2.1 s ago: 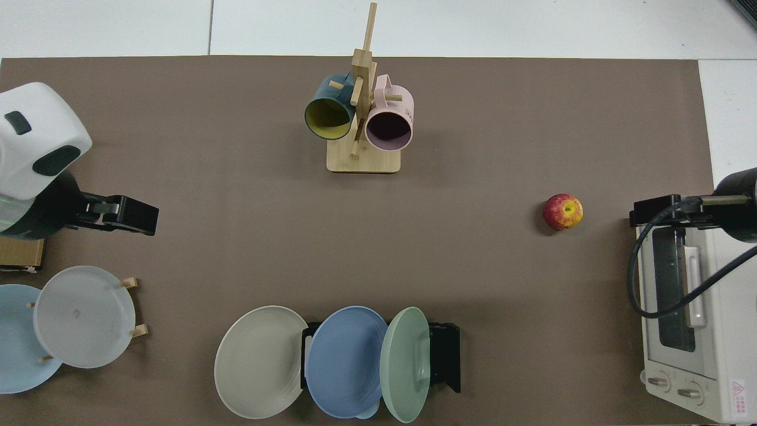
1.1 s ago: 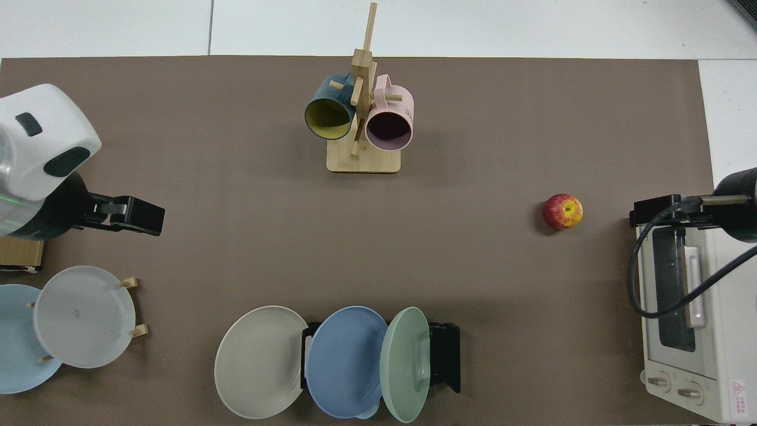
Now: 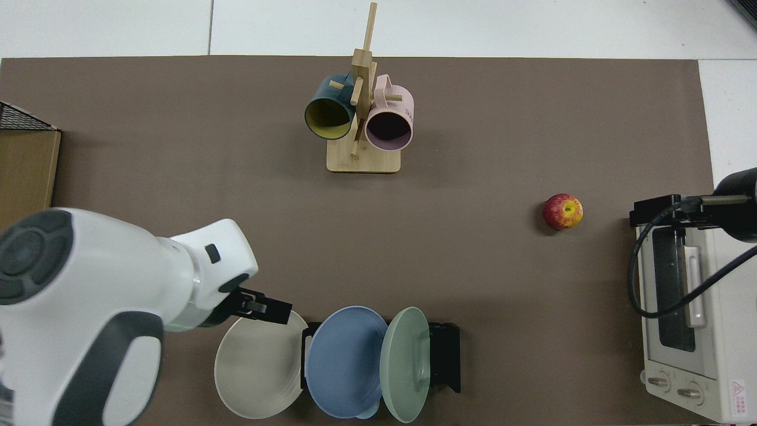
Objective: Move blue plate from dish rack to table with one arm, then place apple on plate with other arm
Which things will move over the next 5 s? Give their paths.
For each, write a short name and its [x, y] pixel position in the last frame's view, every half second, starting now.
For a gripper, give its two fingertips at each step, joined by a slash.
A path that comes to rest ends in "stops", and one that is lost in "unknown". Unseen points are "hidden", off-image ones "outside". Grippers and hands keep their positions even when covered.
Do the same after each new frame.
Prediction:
blue plate: [347, 362] [347, 362] [348, 362] [351, 363] [341, 357] [302, 313] [287, 248] [281, 219] [321, 225] [340, 230] [351, 232]
robot's left gripper: [279, 311]/[226, 298] [336, 356]/[291, 340] [342, 361]/[305, 350] [338, 361]/[320, 357] [327, 357]/[319, 356] [276, 315]/[268, 314] [266, 249]/[258, 249] [255, 221]/[250, 222] [297, 226]/[292, 226] [327, 224]/[306, 226] [323, 235]/[289, 235]
robot's right gripper: [702, 223]/[638, 221] [708, 213]/[644, 210] [709, 211]/[644, 208] [707, 211]/[643, 208] [708, 211]/[643, 208] [708, 211]/[643, 208] [708, 211]/[643, 208] [708, 210]/[643, 207] [664, 207]/[611, 205] [611, 193]/[566, 194] [595, 194]/[554, 197]

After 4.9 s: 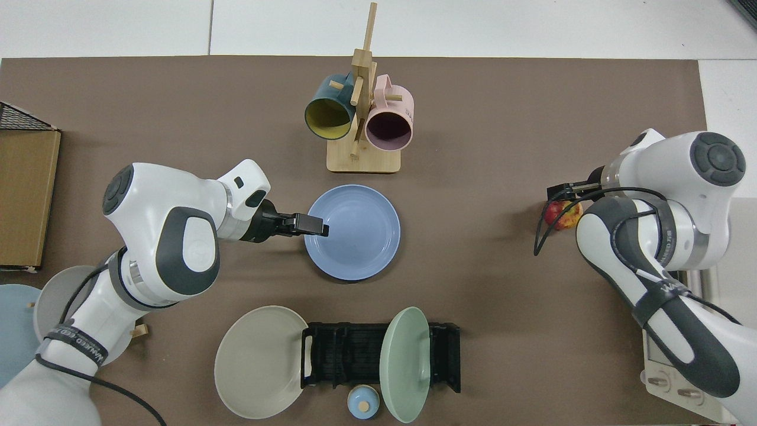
red apple: [563, 212] [563, 212] [563, 212] [523, 207] [456, 215] [416, 225] hidden hidden hidden [343, 232] [343, 232]
robot's left gripper: [327, 231]/[294, 232] [266, 244]/[216, 236] [192, 225]/[127, 214] [171, 226]/[100, 215] [166, 226]/[95, 215] stops
robot's right gripper: [596, 194]/[555, 197] [587, 198]/[546, 202] [577, 201]/[547, 205] [549, 191]/[515, 193] [468, 206]/[431, 208] [409, 223]/[373, 226] [376, 223]/[342, 227] [362, 226]/[329, 231] [363, 226]/[330, 231] [384, 210]/[339, 214] [518, 178]/[463, 174]

